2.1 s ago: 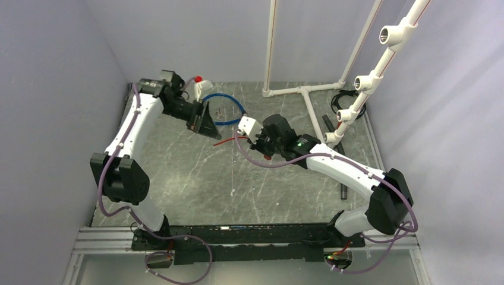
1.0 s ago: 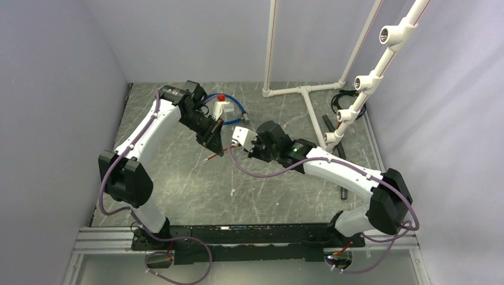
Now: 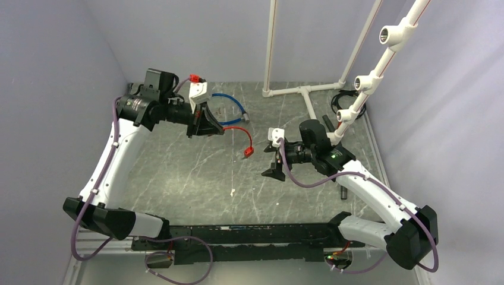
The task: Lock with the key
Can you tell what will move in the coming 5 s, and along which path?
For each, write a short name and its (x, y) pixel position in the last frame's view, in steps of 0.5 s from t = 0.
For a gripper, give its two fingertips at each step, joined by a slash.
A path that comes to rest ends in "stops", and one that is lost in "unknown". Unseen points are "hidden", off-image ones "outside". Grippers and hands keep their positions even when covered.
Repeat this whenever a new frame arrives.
red cable padlock: (242, 138) (252, 131) (251, 139) (250, 143) (250, 141) (250, 133) (254, 124) (257, 114) stops
robot's left gripper: (224, 131)/(224, 131) (228, 125)/(228, 125) (227, 130)/(227, 130) (226, 133)/(226, 133) (225, 132)/(225, 132) (228, 126)/(228, 126) (243, 104)/(243, 104) (256, 104)/(256, 104) stops
robot's right gripper: (262, 173)/(264, 151) (259, 171)/(261, 149) (269, 172)/(271, 149) (262, 167)/(264, 144) (258, 168)/(257, 152) (255, 157)/(255, 152) (247, 143)/(248, 140) (244, 135)/(246, 131) stops

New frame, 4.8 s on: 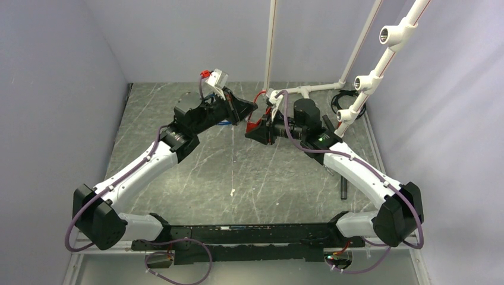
red cable padlock: (257, 115) (255, 119) (253, 132) (250, 132) (249, 133) (249, 135) (249, 137) (249, 125) (250, 114) (253, 111) (254, 110)
robot's left gripper: (258, 106)/(258, 106) (252, 107)/(252, 107) (235, 110)/(237, 117) (218, 118)/(219, 131) (212, 117)/(212, 126) (213, 105)/(214, 113) (217, 110)/(217, 118) (221, 114)/(221, 114) (243, 108)/(243, 108) (251, 109)/(251, 109) (252, 112)/(252, 112)
robot's right gripper: (245, 134)/(247, 131) (248, 139)/(250, 136) (258, 157)/(259, 153) (262, 160)/(263, 156) (263, 162)/(264, 158) (261, 162)/(262, 158) (259, 163)/(259, 160) (256, 158)/(256, 154) (245, 136)/(247, 133) (244, 131)/(246, 127) (244, 131)/(246, 127)

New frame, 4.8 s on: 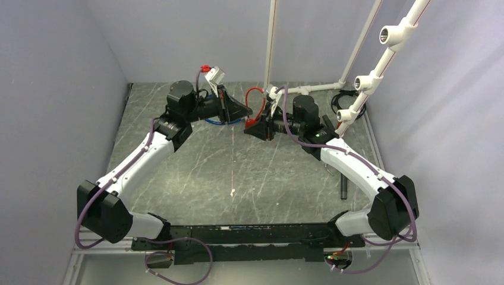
red cable padlock: (254, 109) (254, 112) (254, 116) (254, 121) (254, 124) (254, 124) (252, 122) (252, 112) (251, 102) (245, 110) (241, 117)
robot's left gripper: (252, 111)/(252, 111) (252, 114)/(252, 114) (252, 117)/(252, 117) (253, 127)/(253, 127) (253, 129)/(253, 129) (252, 132)/(252, 132) (250, 128)/(250, 128) (228, 102)/(236, 116) (220, 124)/(228, 132) (229, 103)/(233, 110) (240, 117)/(241, 120)
robot's right gripper: (244, 130)/(246, 127) (244, 133)/(246, 129) (244, 136)/(246, 133) (245, 141)/(246, 138) (246, 141)/(247, 138) (246, 144)/(248, 141) (244, 141)/(246, 138) (242, 130)/(244, 127) (235, 120)/(237, 119) (233, 130)/(234, 128) (231, 140)/(231, 137)

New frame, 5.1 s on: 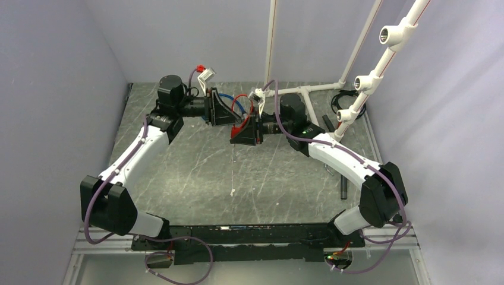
red cable padlock: (241, 118) (238, 118) (236, 117) (236, 113) (242, 105) (248, 92) (249, 87) (248, 86) (248, 87) (245, 93) (245, 95)
small metal keys: hidden hidden (233, 141) (233, 138) (237, 131) (242, 119) (242, 114) (241, 113) (241, 113) (240, 120) (239, 122)
robot's left gripper: (241, 119)/(241, 121) (244, 123)/(244, 123) (240, 118)/(240, 118) (240, 115)/(240, 115) (227, 107)/(230, 109) (222, 108)/(227, 112) (234, 109)/(237, 112) (237, 109)/(237, 110) (240, 113)/(240, 113) (240, 119)/(240, 119) (239, 127)/(238, 127)
robot's right gripper: (231, 140)/(231, 137) (231, 141)/(231, 138) (232, 134)/(234, 127) (231, 130)/(232, 127) (235, 122)/(236, 121) (242, 102)/(244, 102) (238, 103)/(239, 103) (237, 101)/(238, 101) (237, 103)/(238, 102) (237, 108)/(238, 107) (237, 112)/(238, 112)

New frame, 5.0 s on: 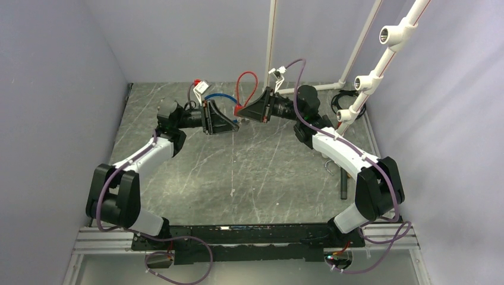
red cable padlock: (245, 94) (240, 103) (235, 111) (232, 109) (229, 105) (228, 103) (228, 101) stops
small metal keys: (239, 122) (237, 130) (234, 138) (235, 137) (235, 133) (235, 129) (234, 126) stops
robot's left gripper: (238, 127)/(238, 128) (224, 109)/(224, 116) (241, 117)/(240, 120) (242, 118)/(242, 118) (233, 106)/(233, 106) (234, 104)/(234, 104) (233, 102)/(233, 102) stops
robot's right gripper: (238, 111)/(238, 110) (238, 118)/(238, 117) (232, 128)/(232, 126) (234, 131)/(234, 129) (237, 124)/(239, 116) (229, 128)/(231, 122) stops

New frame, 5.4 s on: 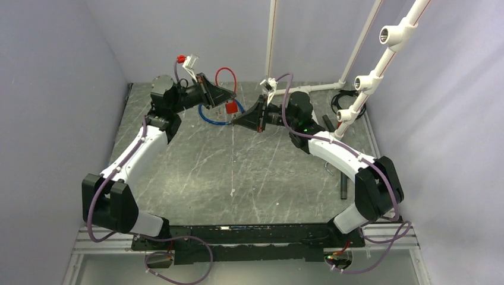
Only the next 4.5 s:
red cable padlock: (228, 94) (225, 87) (227, 86) (234, 95) (237, 99) (238, 100) (240, 100) (241, 102) (242, 105) (248, 97)
small metal keys: (233, 120) (230, 115) (230, 116) (236, 123) (238, 125) (239, 127) (240, 129) (241, 131) (243, 134) (245, 126)
robot's left gripper: (234, 92)/(234, 92) (227, 72)/(227, 72) (237, 94)/(237, 94) (242, 100)/(242, 100) (244, 101)/(244, 101) (245, 103)/(245, 103) (227, 95)/(228, 99) (238, 104)/(238, 104) (240, 111)/(240, 111) (226, 104)/(229, 105)
robot's right gripper: (233, 122)/(233, 122) (238, 145)/(239, 139) (241, 123)/(245, 110) (236, 116)/(237, 110) (234, 117)/(235, 112) (234, 116)/(234, 114) (236, 117)/(236, 116) (236, 119)/(237, 117) (238, 124)/(238, 122) (240, 109)/(241, 108)

